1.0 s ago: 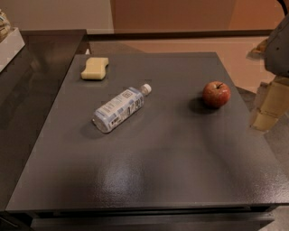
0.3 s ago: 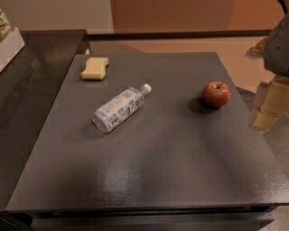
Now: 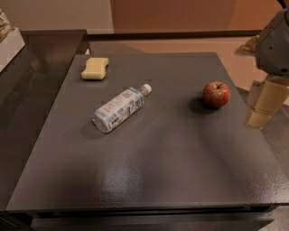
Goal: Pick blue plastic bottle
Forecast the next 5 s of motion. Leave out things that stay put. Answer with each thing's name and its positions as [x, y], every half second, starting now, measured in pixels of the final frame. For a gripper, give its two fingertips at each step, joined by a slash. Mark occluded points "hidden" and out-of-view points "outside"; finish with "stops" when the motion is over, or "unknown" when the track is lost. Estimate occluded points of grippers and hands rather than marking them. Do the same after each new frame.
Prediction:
robot gripper: [252, 129]/[236, 52] [232, 123]/[208, 49] [210, 118]/[179, 48] [188, 115]/[154, 52] [169, 115]/[132, 56] [160, 117]/[119, 66] [155, 118]/[113, 74] [150, 121]/[110, 82] [145, 124]/[111, 92] [138, 121]/[115, 100] [135, 113]/[115, 95]

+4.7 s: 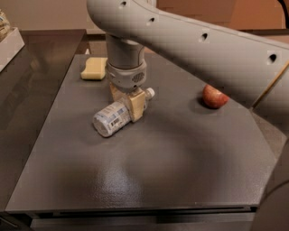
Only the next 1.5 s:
blue plastic bottle: [121, 113] [119, 102] [117, 91] [115, 84]
robot gripper: [136, 120]/[116, 102] [135, 110]/[114, 92] [134, 99]/[111, 81] [133, 92]/[110, 74]

